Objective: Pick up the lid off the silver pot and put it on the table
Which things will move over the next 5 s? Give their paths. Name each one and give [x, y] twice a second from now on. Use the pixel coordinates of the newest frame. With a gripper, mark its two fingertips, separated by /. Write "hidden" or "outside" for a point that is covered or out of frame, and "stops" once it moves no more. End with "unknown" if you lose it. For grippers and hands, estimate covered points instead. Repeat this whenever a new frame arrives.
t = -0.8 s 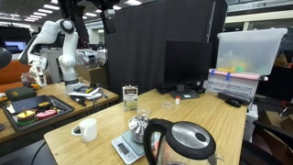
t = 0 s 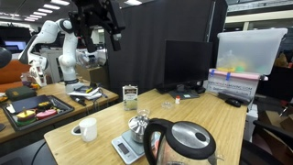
black robot gripper: [92, 52]/[117, 50] [97, 60]/[122, 60] [103, 69]/[127, 70] [111, 81]/[134, 81] [120, 93]/[142, 93] [127, 108]/[147, 108] [130, 122]/[150, 122] [134, 123]/[152, 123] [136, 122]/[148, 122] [140, 123]/[144, 123] [141, 123]/[144, 123]

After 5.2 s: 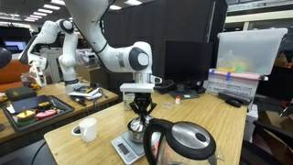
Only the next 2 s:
silver pot lid: [142, 123] [141, 119] [123, 132] [103, 147] [83, 161]
black robot gripper: [141, 122]/[144, 122] [140, 117]/[142, 117] [121, 129]/[124, 130] [101, 142]/[105, 144] [81, 156]/[85, 158]

